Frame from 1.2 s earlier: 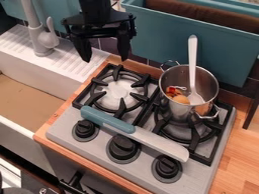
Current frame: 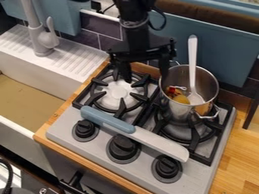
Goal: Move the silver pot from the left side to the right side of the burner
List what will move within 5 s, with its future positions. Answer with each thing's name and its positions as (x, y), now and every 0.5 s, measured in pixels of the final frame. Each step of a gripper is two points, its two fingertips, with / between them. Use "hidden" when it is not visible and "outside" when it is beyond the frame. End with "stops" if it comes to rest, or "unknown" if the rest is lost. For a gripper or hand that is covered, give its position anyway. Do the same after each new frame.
silver pot: (189, 92) (189, 92) (188, 93) (185, 94) (180, 96) (149, 78) (129, 70) (125, 70) (120, 69) (118, 72) (117, 75)
white spoon: (194, 74) (194, 74) (193, 74) (191, 75) (187, 76) (154, 55) (134, 47) (129, 47) (125, 47) (124, 49) (123, 51)
orange and red toy: (177, 96) (177, 96) (177, 97) (174, 98) (170, 100) (140, 80) (120, 71) (115, 71) (110, 70) (109, 72) (108, 75)
black robot gripper: (129, 83)/(164, 79) (137, 95)/(167, 94) (149, 101)/(168, 99) (153, 102)/(163, 99) (149, 102)/(158, 100) (120, 86)/(127, 82) (102, 77)/(110, 74) (97, 76)/(105, 73) (92, 75)/(100, 72) (85, 78)/(105, 72) (79, 80)/(109, 73)

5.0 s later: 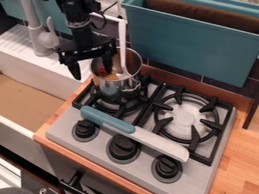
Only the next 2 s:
black robot gripper: (79, 80)/(109, 73) (86, 68)/(119, 62) (98, 62)/(133, 57) (113, 64)/(150, 61) (115, 62)/(151, 59)

